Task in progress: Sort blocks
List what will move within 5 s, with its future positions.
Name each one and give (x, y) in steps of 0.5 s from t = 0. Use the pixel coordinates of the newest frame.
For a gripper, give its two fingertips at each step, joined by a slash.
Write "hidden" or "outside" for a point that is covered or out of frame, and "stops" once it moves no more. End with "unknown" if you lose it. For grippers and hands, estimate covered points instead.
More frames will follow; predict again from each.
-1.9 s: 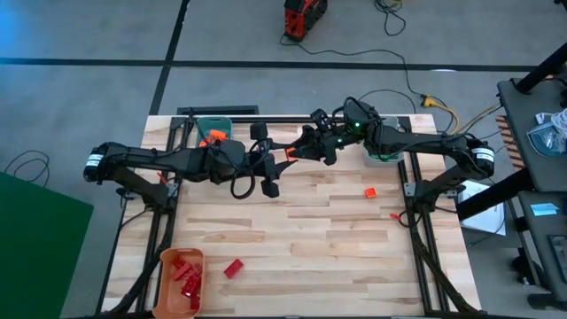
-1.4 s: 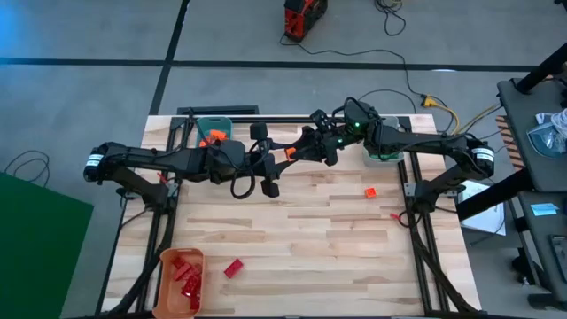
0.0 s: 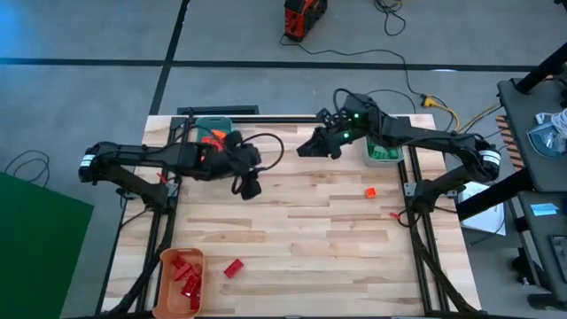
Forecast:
orange block: hidden hidden hidden (242, 191) (242, 191) (242, 191) (242, 191) (242, 191) (242, 191) (242, 189) (237, 177)
left gripper: (252, 183)/(248, 165) (243, 189)/(240, 172) (240, 191)/(241, 175) (237, 194)/(242, 178) (237, 195)/(244, 181) (238, 195)/(245, 183) (238, 196)/(245, 185) (238, 195)/(245, 187) (239, 195)/(245, 187) (239, 192)/(245, 184) (235, 181)/(239, 172)
right gripper: (298, 155)/(297, 149) (300, 159)/(299, 153) (301, 160)/(301, 155) (302, 162)/(302, 156) (303, 163)/(303, 157) stops

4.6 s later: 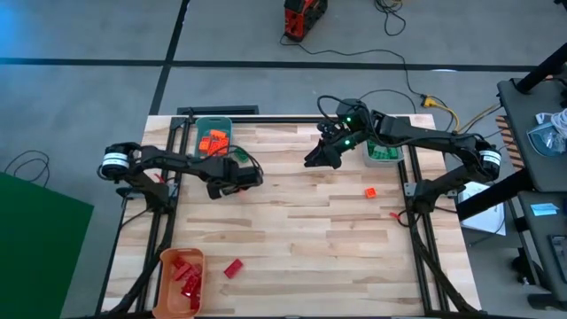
orange block: (242, 188) (235, 173) (225, 164) (215, 154) stops
left gripper: (239, 191)/(245, 183) (233, 176)/(237, 167) (225, 166)/(225, 158) (216, 156)/(213, 148) (217, 153)/(209, 143) (219, 149)/(210, 139) (213, 142)/(206, 130) (202, 132)/(198, 120) (191, 122)/(190, 110) stops
right gripper: (305, 166)/(305, 159) (305, 166)/(305, 159) (304, 166)/(305, 159) (304, 166)/(305, 159) (304, 165)/(305, 159) (302, 161)/(303, 156) (288, 156)/(289, 149) (266, 152)/(268, 142) (245, 149)/(247, 134) (242, 154)/(247, 139) (240, 159)/(246, 143)

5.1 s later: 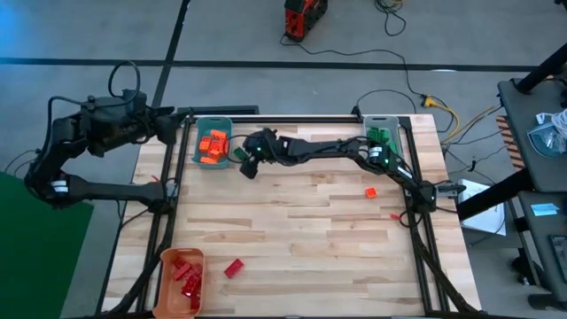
green block: (241, 155) (241, 155) (241, 155) (241, 155) (241, 155) (242, 155) (241, 154) (241, 153) (244, 150) (253, 145) (276, 136)
right gripper: (239, 159)/(246, 144) (239, 162)/(247, 147) (238, 162)/(246, 148) (239, 162)/(246, 150) (239, 160)/(246, 152) (240, 159)/(246, 152) (240, 158)/(246, 151) (239, 157)/(246, 150) (243, 155)/(249, 147) (252, 149)/(257, 141) (276, 140)/(281, 132)

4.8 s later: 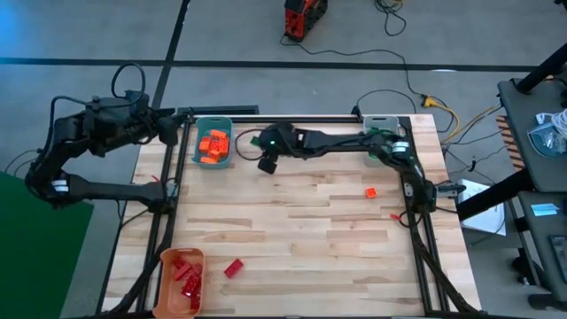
green block: (258, 142) (300, 128) (338, 121) (354, 127) (370, 134) (373, 136) hidden (373, 136) stops
left gripper: (189, 121)/(186, 110) (190, 122)/(188, 110) (193, 122)/(191, 110) (194, 123)/(191, 110) (195, 123)/(192, 111) (195, 123)/(192, 111) (200, 124)/(197, 112) (222, 157)/(216, 144) (233, 220)/(234, 206) (229, 272)/(240, 256) (228, 278)/(241, 263)
right gripper: (257, 146)/(261, 138) (299, 133)/(305, 126) (336, 126)/(344, 122) (351, 133)/(359, 130) (366, 140)/(375, 138) (368, 142)/(381, 140) (366, 137)/(379, 132) (353, 152)/(360, 145) (344, 165)/(347, 158) stops

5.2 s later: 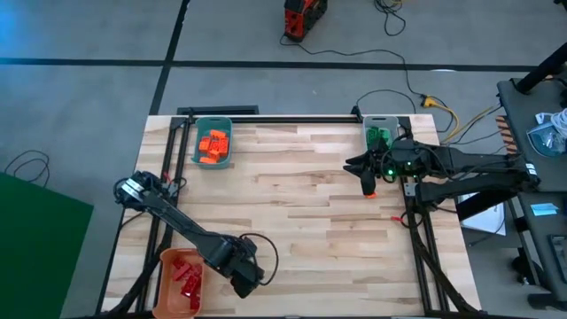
red block: hidden (233, 268) (233, 268) (233, 268) (233, 268) (234, 269) (235, 268) (189, 285) hidden hidden hidden
left gripper: (228, 277)/(241, 264) (235, 276)/(232, 262) (239, 275)/(227, 262) (239, 274)/(228, 263) (238, 272)/(230, 264) (238, 273)/(230, 265) (239, 271)/(231, 263) (194, 288)/(184, 282) (176, 272)/(166, 269) (182, 268)/(171, 264) (183, 268)/(170, 263)
right gripper: (343, 168)/(346, 160) (343, 169)/(346, 161) (343, 170)/(346, 162) (344, 170)/(346, 162) (344, 170)/(346, 162) (344, 169)/(346, 162) (344, 169)/(346, 162) (345, 165)/(347, 158) (346, 157)/(350, 151) stops

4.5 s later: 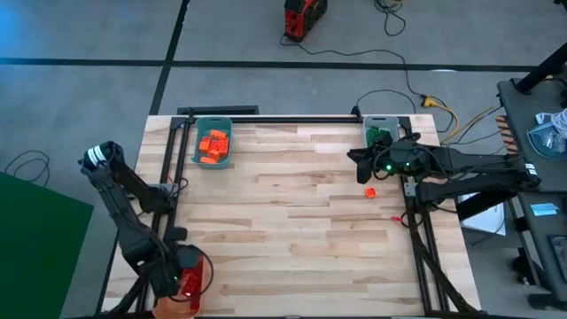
left gripper: (182, 268)/(171, 264) (183, 268)/(170, 263) (184, 268)/(169, 262) (187, 263)/(170, 257) (216, 230)/(209, 220) (253, 198)/(264, 181) (258, 198)/(267, 182) (259, 195)/(267, 178) (260, 196)/(268, 180) (261, 199)/(270, 183) (263, 201)/(272, 186)
right gripper: (346, 155)/(350, 150) (346, 155)/(350, 150) (346, 155)/(350, 150) (350, 155)/(354, 150) (361, 167)/(367, 159) (364, 187)/(372, 174) (366, 193)/(373, 179) (366, 198)/(373, 185) (364, 195)/(370, 183) (360, 188)/(365, 178) (356, 182)/(361, 172)

